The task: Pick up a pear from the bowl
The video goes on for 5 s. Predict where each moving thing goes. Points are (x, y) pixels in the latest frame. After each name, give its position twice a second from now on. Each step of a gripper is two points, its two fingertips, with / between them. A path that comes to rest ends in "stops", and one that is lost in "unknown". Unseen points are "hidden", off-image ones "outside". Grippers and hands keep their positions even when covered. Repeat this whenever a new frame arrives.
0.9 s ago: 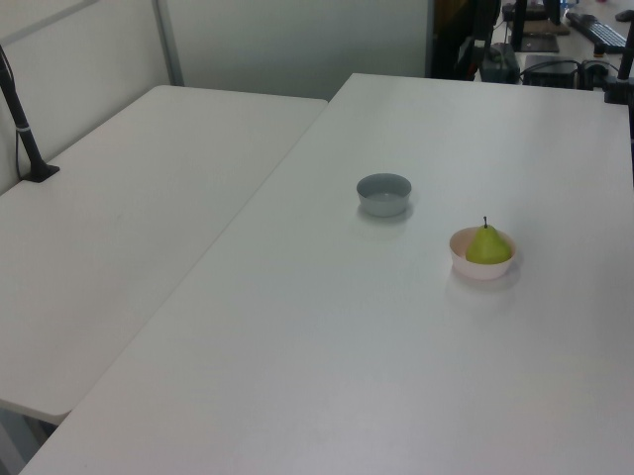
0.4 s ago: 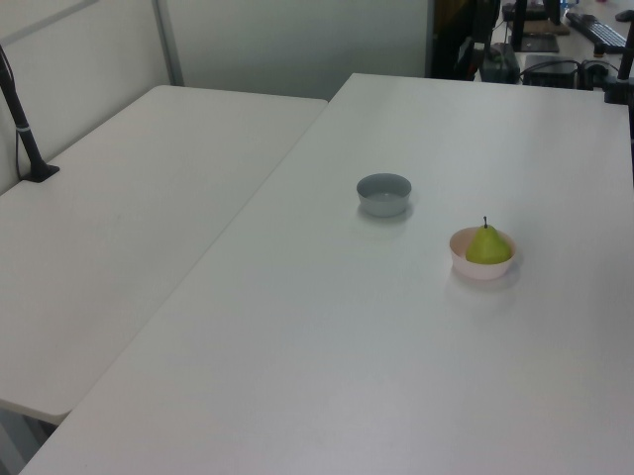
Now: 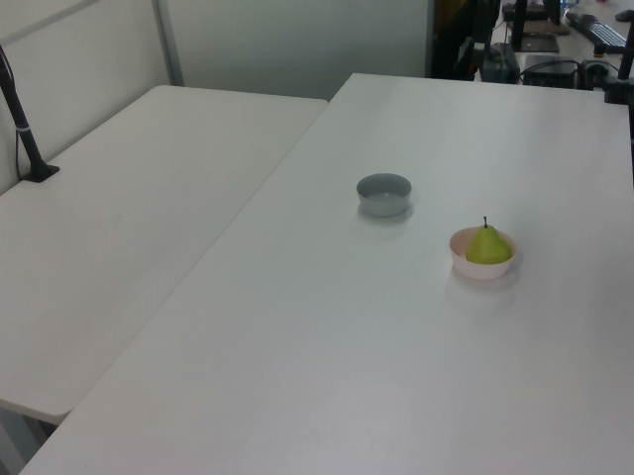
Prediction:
green pear: (488, 247) (488, 247) (488, 247) (488, 247) (488, 247) (488, 247) (488, 247) (486, 240) (483, 217) (475, 153) (468, 105)
gripper: (483, 51)/(476, 64) (480, 58)/(489, 72) (479, 91)/(492, 105) (485, 146)/(497, 163) (486, 198)/(498, 221) (480, 221)/(492, 247) (483, 235)/(491, 253) (483, 235)/(490, 252) (482, 211)/(487, 227) (477, 144)/(479, 159) (471, 84)/(469, 96)

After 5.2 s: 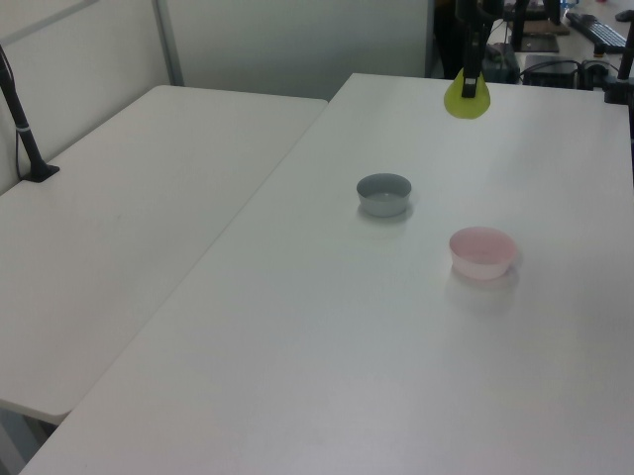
green pear: (467, 95) (460, 80) (463, 86) (457, 113) (453, 138) (452, 144) stops
gripper: (469, 85)/(467, 97) (461, 71)/(464, 82) (466, 73)/(465, 84) (461, 105)/(459, 115) (457, 131)/(454, 141) (455, 135)/(452, 146) (453, 122)/(449, 139) (461, 92)/(454, 109) (489, 53)/(481, 68) (500, 43)/(491, 57) (468, 59)/(460, 74)

